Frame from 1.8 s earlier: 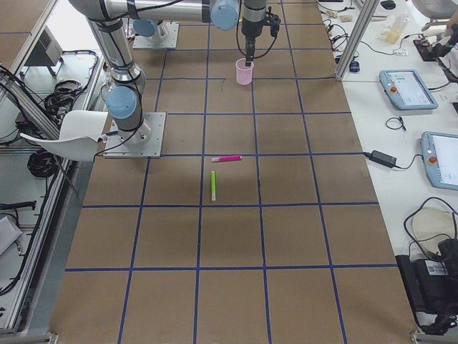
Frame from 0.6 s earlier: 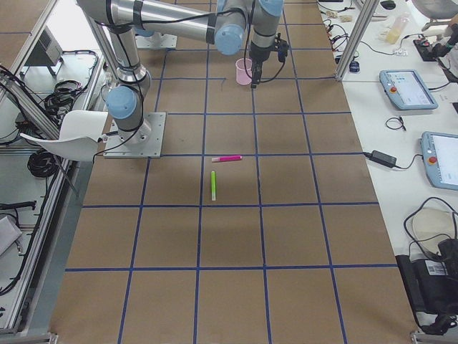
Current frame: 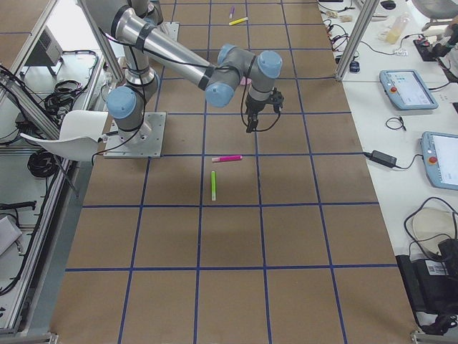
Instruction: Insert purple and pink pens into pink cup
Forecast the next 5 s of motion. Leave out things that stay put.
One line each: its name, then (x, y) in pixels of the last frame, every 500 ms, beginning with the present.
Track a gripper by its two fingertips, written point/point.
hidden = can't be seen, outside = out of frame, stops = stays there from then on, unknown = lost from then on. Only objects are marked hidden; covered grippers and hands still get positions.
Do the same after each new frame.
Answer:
pink pen: (227, 158) (227, 158) (227, 158) (227, 158) (226, 161) (232, 147) (250, 99) (260, 67) (258, 61) (256, 56) (253, 58)
right gripper: (248, 133)/(251, 129) (242, 150)/(245, 146) (238, 162)/(240, 157) (237, 164)/(239, 158) (237, 163)/(238, 159) (241, 147)/(242, 144) (255, 99)/(257, 96) (263, 66)/(266, 64) (261, 60)/(264, 57) (259, 53)/(261, 51) (257, 54)/(260, 51)

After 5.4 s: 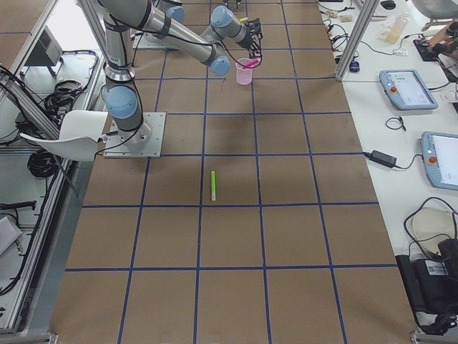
purple pen: hidden hidden hidden hidden hidden hidden hidden (243, 49) (244, 55) (244, 63) (245, 67)
right gripper: (254, 59)/(259, 56) (260, 67)/(264, 63) (267, 74)/(268, 71) (267, 78)/(268, 74) (263, 77)/(264, 74) (258, 77)/(260, 73) (258, 78)/(260, 75) (258, 80)/(260, 77) (258, 84)/(260, 80) (258, 87)/(260, 83) (257, 88)/(259, 84)
left gripper: outside outside outside outside outside outside outside (241, 44)/(244, 42) (242, 49)/(244, 48) (242, 53)/(245, 52) (241, 49)/(246, 47)

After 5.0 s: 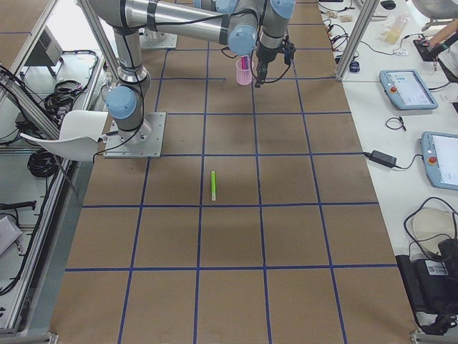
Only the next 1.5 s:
right gripper: (257, 88)/(259, 84) (257, 87)/(259, 82) (257, 78)/(259, 74) (256, 69)/(258, 66)

